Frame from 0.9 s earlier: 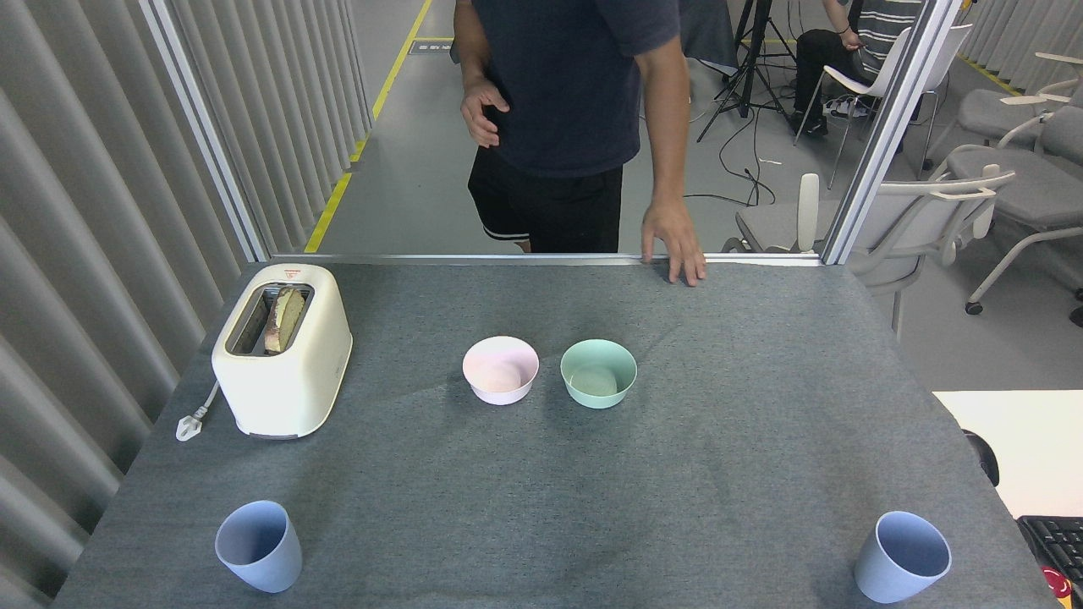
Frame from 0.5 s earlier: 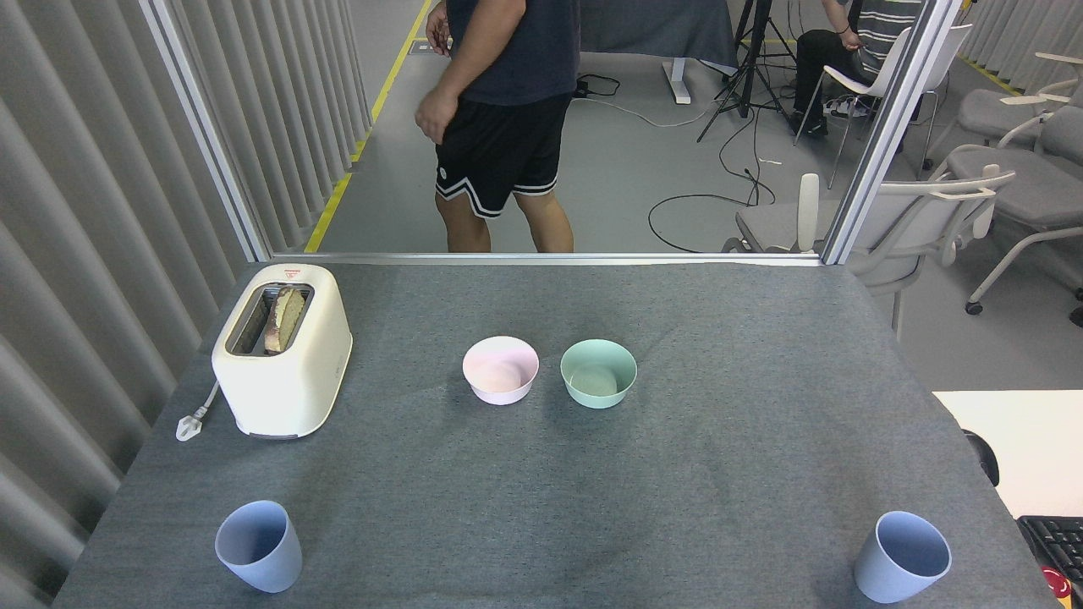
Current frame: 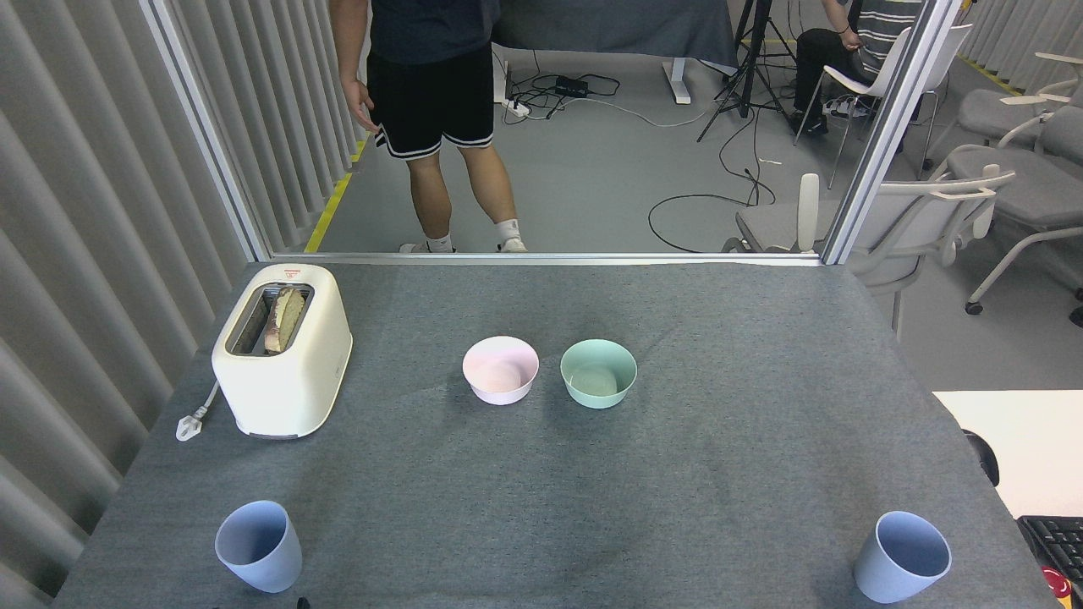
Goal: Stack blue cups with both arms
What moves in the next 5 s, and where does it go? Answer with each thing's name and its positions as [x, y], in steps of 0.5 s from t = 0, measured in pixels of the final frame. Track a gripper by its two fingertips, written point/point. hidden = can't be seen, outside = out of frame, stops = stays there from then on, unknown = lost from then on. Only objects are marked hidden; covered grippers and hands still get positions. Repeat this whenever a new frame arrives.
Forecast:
blue cup: [259, 546] [259, 546] [259, 545] [329, 525] [521, 517] [536, 516] stops
left gripper: [215, 607]/[303, 599] [221, 579]/[304, 568] [226, 557]/[308, 540] [298, 535]/[373, 518] [484, 520]/[558, 524] [499, 514]/[570, 524] [486, 522]/[557, 552] outside outside outside outside

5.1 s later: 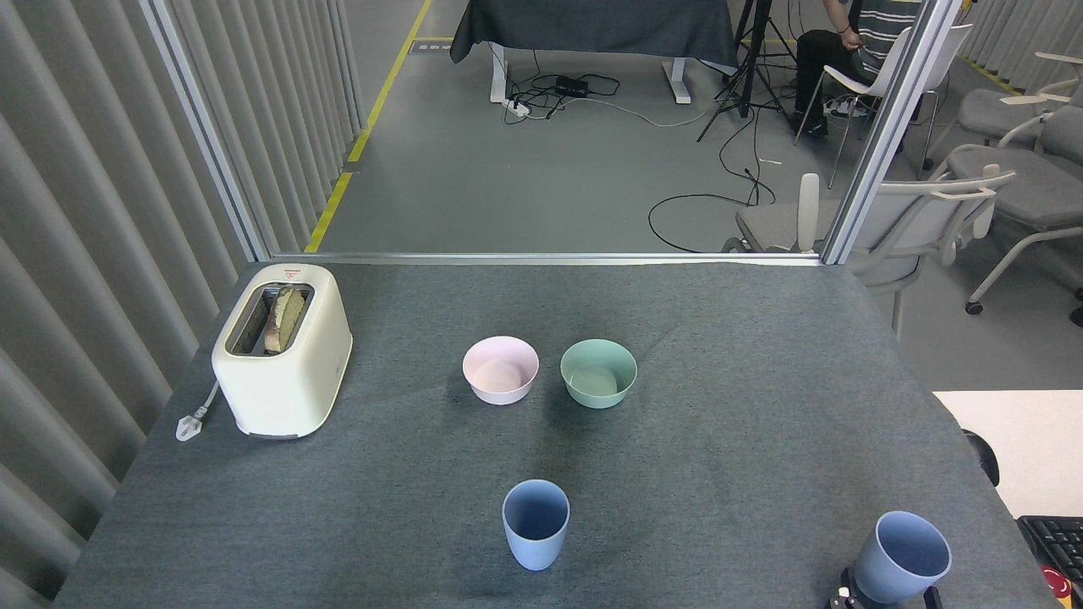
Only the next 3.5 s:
blue cup: [902, 557] [898, 549] [796, 479] [598, 436] [537, 462] [539, 473] [535, 490] [538, 498]
right gripper: [846, 572]/[929, 582] [850, 547]/[929, 563] [753, 481]/[829, 491] [562, 448]/[636, 445] [502, 477]/[579, 468] [505, 487]/[579, 479] [503, 496]/[580, 474] [605, 455]/[687, 443]

